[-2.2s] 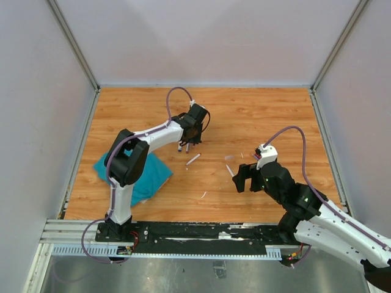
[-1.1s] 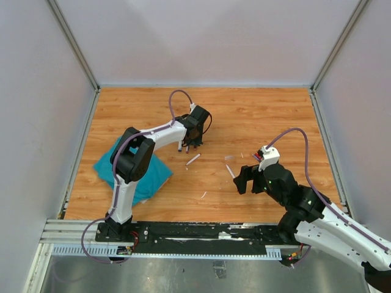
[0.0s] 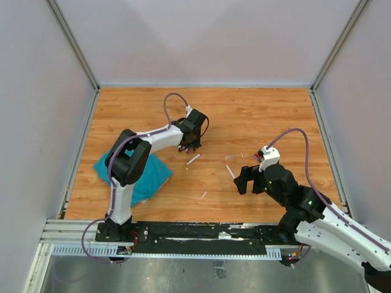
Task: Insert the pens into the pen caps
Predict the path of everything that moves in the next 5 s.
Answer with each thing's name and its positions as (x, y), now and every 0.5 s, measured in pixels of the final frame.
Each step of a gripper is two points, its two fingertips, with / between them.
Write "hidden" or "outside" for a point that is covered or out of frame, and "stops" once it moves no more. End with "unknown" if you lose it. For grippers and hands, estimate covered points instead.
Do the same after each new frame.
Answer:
dark blue pen: (264, 164) (264, 164) (264, 164) (264, 164) (264, 164) (264, 164) (262, 165) (258, 168) (256, 169) (250, 168) (230, 162)
robot's left gripper: (195, 147)/(196, 147) (194, 147)/(197, 147) (193, 129)/(197, 130) (178, 156)/(181, 156) (176, 160)/(179, 160) (177, 160)/(180, 160) (177, 160)/(180, 160) (177, 160)/(180, 161) (177, 160)/(180, 160) (178, 156)/(186, 157) (195, 159)/(205, 164)
robot's right gripper: (235, 179)/(256, 174) (235, 179)/(256, 174) (237, 174)/(257, 168) (252, 160)/(268, 161) (254, 162)/(269, 164) (251, 159)/(266, 160) (249, 161)/(262, 162) (251, 166)/(258, 166) (250, 166)/(252, 166) (249, 160)/(250, 160) (228, 156)/(229, 156)

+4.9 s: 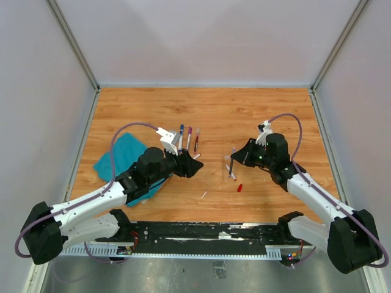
dark blue pen: (232, 162) (216, 158) (211, 157) (205, 156) (200, 155) (194, 156) (187, 157) (185, 157) (183, 157) (178, 157) (173, 155)
robot's left gripper: (193, 159)/(203, 163) (203, 163)/(212, 168) (210, 168)/(214, 170) (211, 168)/(213, 168) (203, 164)/(204, 165) (192, 167)/(193, 167) (189, 166)/(190, 167) (188, 166)/(189, 166) (186, 166)/(188, 167) (179, 163)/(181, 163) (170, 161)/(172, 161)
robot's right gripper: (232, 156)/(233, 156) (217, 151)/(218, 151) (211, 152)/(212, 152) (211, 152)/(213, 152) (223, 151)/(237, 150) (224, 158)/(239, 153) (223, 158)/(235, 154) (224, 158)/(233, 156) (224, 157)/(231, 155) (215, 155)/(222, 152) (208, 182)/(215, 178)

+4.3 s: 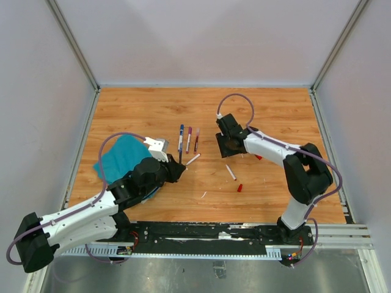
dark blue pen: (180, 157) (175, 156) (170, 154) (166, 153) (162, 152) (160, 152) (160, 152) (161, 153) (162, 153) (169, 152) (188, 158)
clear pen cap: hidden hidden hidden hidden hidden hidden hidden (218, 187) (219, 187) (227, 190) hidden
robot's left gripper: (183, 165)/(185, 166) (171, 160)/(173, 160) (170, 161)/(172, 161) (169, 161)/(171, 161) (168, 161)/(169, 161) (164, 160)/(166, 160) (164, 160)/(166, 160) (164, 160)/(166, 160) (165, 161)/(167, 161) (173, 160)/(174, 160) (189, 168)/(191, 169)
robot's right gripper: (223, 155)/(231, 153) (210, 177)/(217, 173) (208, 187)/(215, 183) (206, 183)/(217, 174) (210, 194)/(214, 182) (209, 193)/(212, 181) (209, 187)/(210, 184) (214, 186)/(215, 185) (214, 187)/(216, 185) (223, 186)/(225, 185) (222, 168)/(224, 167)

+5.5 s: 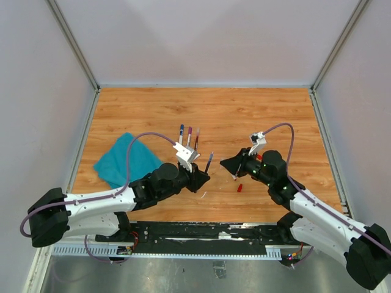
dark blue pen: (208, 167) (214, 168) (216, 168) (216, 167) (216, 167) (216, 167) (216, 168) (216, 169) (216, 166) stops
clear pen cap: (221, 163) (225, 153) (226, 148) (225, 148) (224, 150) (222, 151) (222, 151) (222, 153) (222, 149) stops
robot's left gripper: (208, 175)/(210, 176) (216, 177)/(217, 178) (216, 178)/(217, 179) (216, 178)/(218, 179) (216, 178)/(217, 179) (216, 179)/(217, 180) (216, 179)/(217, 180) (216, 179)/(217, 180) (217, 174)/(218, 176) stops
robot's right gripper: (221, 161)/(223, 161) (226, 151)/(228, 151) (227, 146)/(228, 146) (226, 146)/(227, 146) (222, 149)/(223, 149) (221, 152)/(222, 151) (222, 152)/(222, 152) (222, 154)/(223, 153) (221, 158)/(226, 154) (229, 145)/(239, 141) (220, 144)/(227, 140)

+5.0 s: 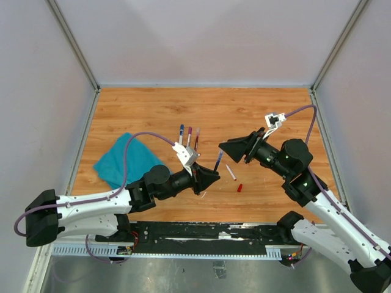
dark blue pen: (217, 165) (217, 165) (217, 165) (217, 165) (217, 166) (217, 167) (217, 168) (217, 169) (217, 170) (215, 173) (212, 178)
clear pen cap: (222, 148) (221, 149) (221, 151) (222, 151) (223, 151) (222, 152) (222, 154) (222, 156) (221, 157) (219, 160) (217, 166)
robot's left gripper: (219, 174)/(220, 176) (218, 175)/(219, 177) (218, 176)/(219, 177) (218, 176)/(219, 178) (218, 177)/(219, 178) (218, 177)/(219, 178) (218, 178)/(219, 179) (217, 179)/(218, 180) (217, 179)/(218, 180) (216, 182)/(217, 183) (213, 185)/(214, 186)
robot's right gripper: (220, 144)/(227, 141) (219, 144)/(223, 141) (218, 144)/(219, 144) (219, 145)/(220, 144) (223, 142)/(224, 141) (221, 143)/(222, 142) (220, 148)/(221, 147) (219, 150)/(220, 149) (218, 152)/(219, 151) (214, 157)/(215, 156) (213, 162)/(214, 161)

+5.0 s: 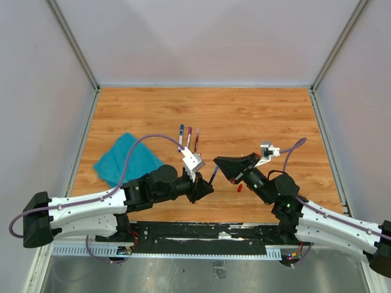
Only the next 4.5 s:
dark blue pen: (212, 178) (212, 180) (215, 174) (214, 164) hidden hidden hidden hidden (206, 144) (206, 144)
clear pen cap: (217, 166) (217, 167) (217, 160) (214, 148) hidden hidden hidden hidden hidden (208, 134)
robot's left gripper: (213, 185)/(214, 186) (210, 190)/(212, 191) (221, 180)/(222, 182) (218, 172)/(219, 173) (205, 160)/(206, 161) (207, 148)/(209, 148) (205, 147)/(206, 147) (203, 149)/(207, 150) (203, 149)/(207, 150) (196, 143)/(202, 145)
robot's right gripper: (213, 162)/(214, 161) (209, 167)/(211, 167) (217, 155)/(219, 154) (220, 157)/(230, 149) (229, 161)/(249, 151) (238, 167)/(259, 162) (238, 176)/(258, 171) (237, 177)/(257, 172) stops

